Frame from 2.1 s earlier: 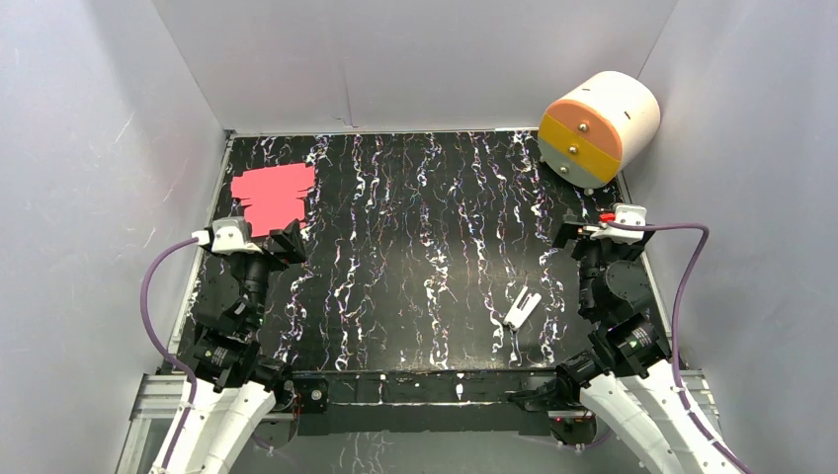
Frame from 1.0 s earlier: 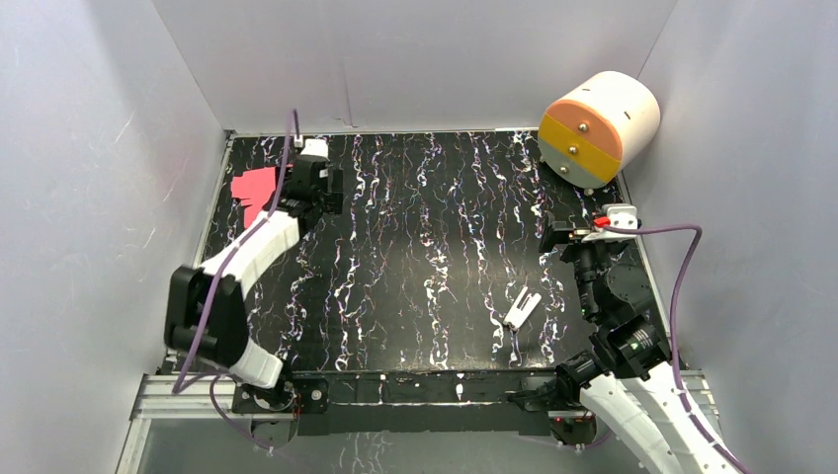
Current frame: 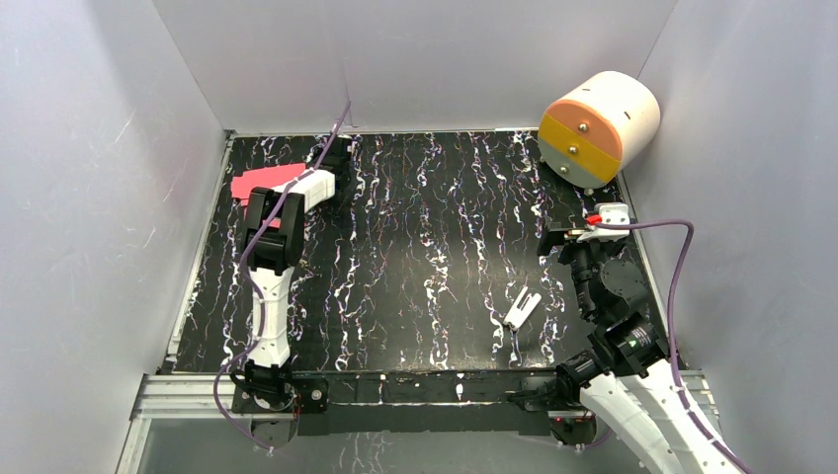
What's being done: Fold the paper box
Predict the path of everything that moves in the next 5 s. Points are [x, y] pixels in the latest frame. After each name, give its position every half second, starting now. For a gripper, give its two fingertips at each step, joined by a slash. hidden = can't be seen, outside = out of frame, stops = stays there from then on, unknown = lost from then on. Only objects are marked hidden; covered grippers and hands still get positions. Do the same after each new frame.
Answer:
pink flat paper box: [272, 198] [270, 200] [313, 219] [368, 239] [395, 251] [395, 251] [396, 252] [397, 254] [398, 256] [402, 267] [408, 282]
robot's left gripper: [303, 180]/[314, 184] [306, 184]/[307, 185] [345, 200]/[346, 201] [419, 225]/[421, 226] [415, 230]/[432, 238] [329, 225]/[354, 222] [331, 226]/[351, 218] [346, 217]/[360, 211] [355, 228]/[362, 225] [360, 247]/[362, 246] [359, 269]/[363, 267]
robot's right gripper: [546, 215]/[592, 213] [547, 216]/[594, 214] [544, 216]/[591, 212] [544, 216]/[590, 211] [527, 217]/[571, 210] [480, 231]/[515, 227] [455, 237]/[481, 242] [438, 235]/[454, 241] [445, 236]/[446, 236] [447, 240]/[447, 240] [451, 248]/[451, 248]

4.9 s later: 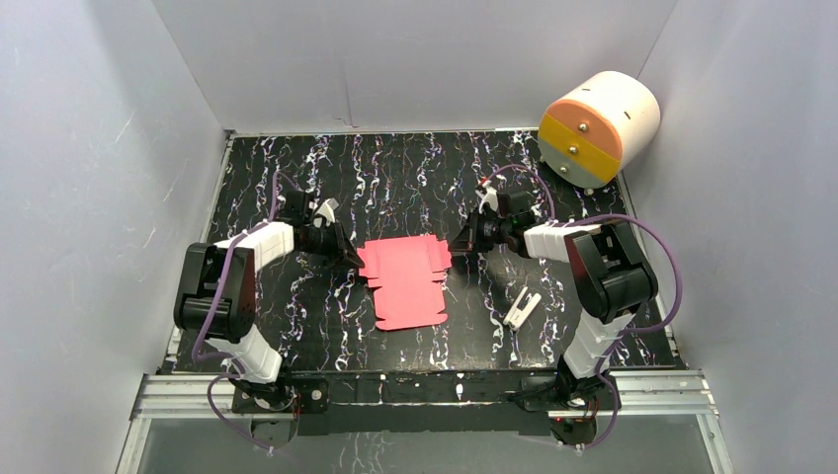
robot's left gripper: [361, 266]/[363, 264] [348, 258]/[360, 251] [354, 251]/[366, 241] [359, 254]/[370, 245] [361, 261]/[370, 254] [362, 265]/[370, 259] [364, 265]/[371, 260] [365, 263]/[372, 258] [359, 260]/[369, 251] [366, 252]/[370, 248] [370, 248]/[372, 246]
robot's right gripper: [450, 246]/[450, 246] [453, 242]/[460, 243] [420, 236]/[436, 234] [409, 255]/[425, 253] [408, 254]/[425, 251] [432, 232]/[452, 230] [440, 256]/[454, 257] [441, 257]/[443, 258] [441, 251]/[441, 251] stops

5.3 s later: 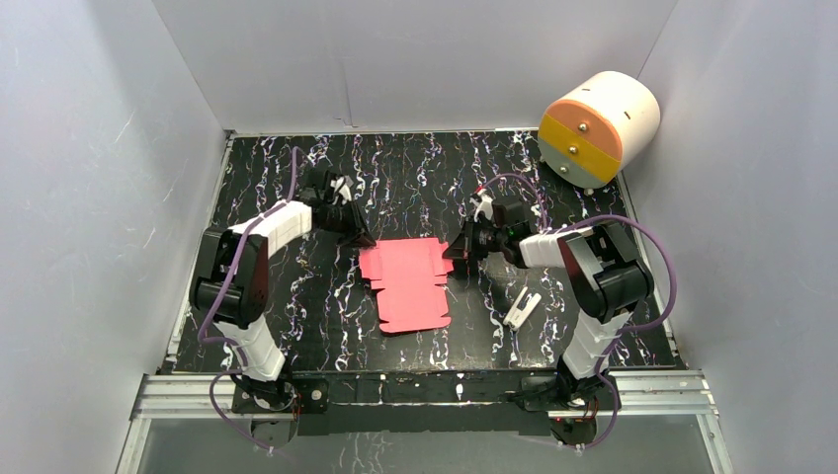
robot's right gripper: [444, 254]/[444, 254] [441, 254]/[441, 254] [439, 255]/[440, 255] [434, 253]/[443, 252] [433, 237]/[449, 237] [428, 238]/[440, 239] [429, 242]/[434, 242] [429, 243]/[430, 243] [432, 236]/[432, 236] stops

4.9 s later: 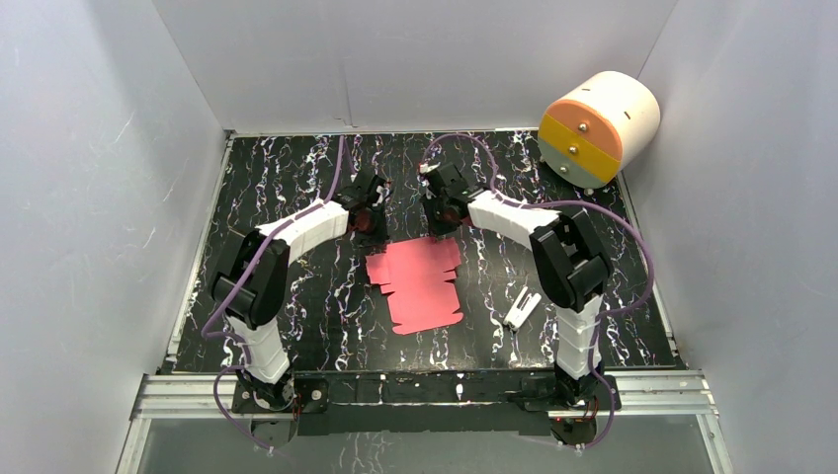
robot's left gripper: [384, 247]/[386, 246] [388, 245]/[391, 245] [391, 243]/[396, 242] [368, 236]/[384, 232] [350, 273]/[367, 265] [358, 285]/[373, 276] [362, 288]/[376, 278] [363, 289]/[374, 277] [367, 290]/[378, 278] [374, 281]/[377, 278] [378, 277]/[380, 275]
robot's right gripper: [430, 234]/[433, 233] [435, 239]/[437, 238] [435, 236]/[439, 235] [437, 238]/[440, 238] [434, 238]/[448, 238] [443, 252]/[458, 254] [441, 258]/[446, 260] [442, 254]/[443, 254] stops

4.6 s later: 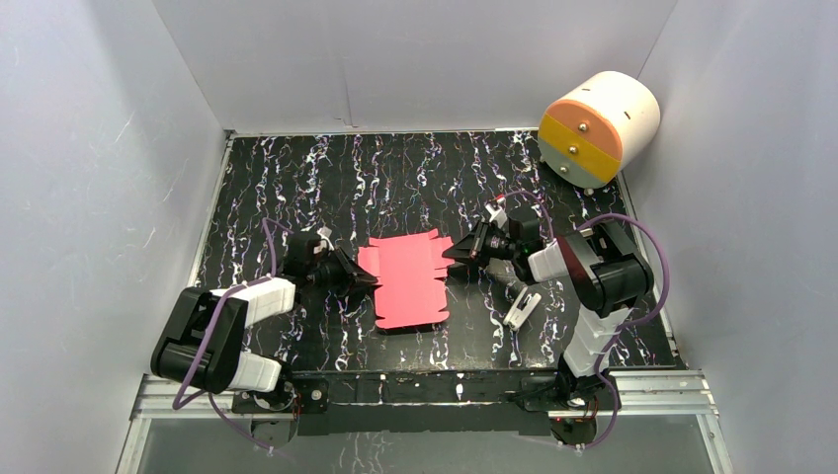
robot's right gripper: [444, 252]/[444, 252] [446, 253]/[446, 253] [438, 256]/[439, 256] [432, 256]/[433, 256] [430, 254]/[434, 255] [435, 256]/[453, 258] [439, 267]/[457, 273] [430, 266]/[444, 275] stops

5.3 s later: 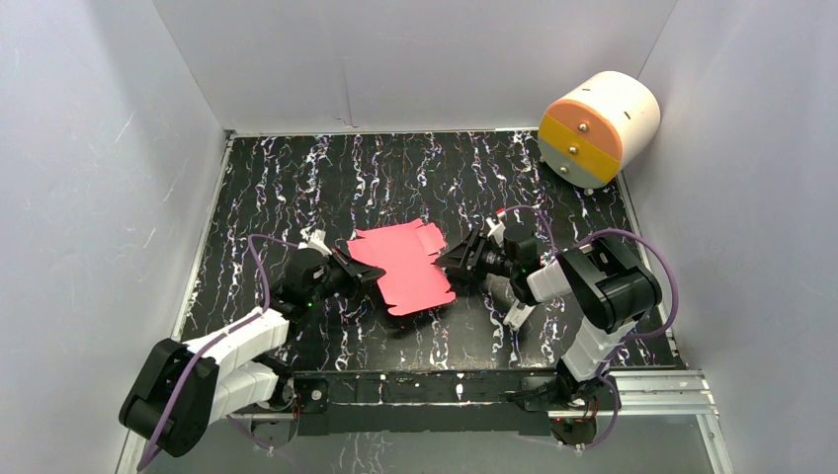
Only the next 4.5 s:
robot's left gripper: [383, 271]/[384, 270] [387, 270]/[388, 268] [387, 271]/[388, 270] [391, 267]/[392, 266] [393, 271]/[394, 270] [393, 278]/[395, 276] [372, 281]/[382, 272] [351, 273]/[366, 261] [363, 270]/[373, 262] [367, 262]/[371, 258]
robot's right gripper: [436, 259]/[445, 268] [438, 257]/[443, 262] [439, 255]/[439, 256] [442, 249]/[442, 249] [441, 254]/[441, 254] [442, 262]/[442, 262] [439, 250]/[450, 248] [443, 235]/[459, 234] [434, 245]/[446, 245] [432, 247]/[439, 247]

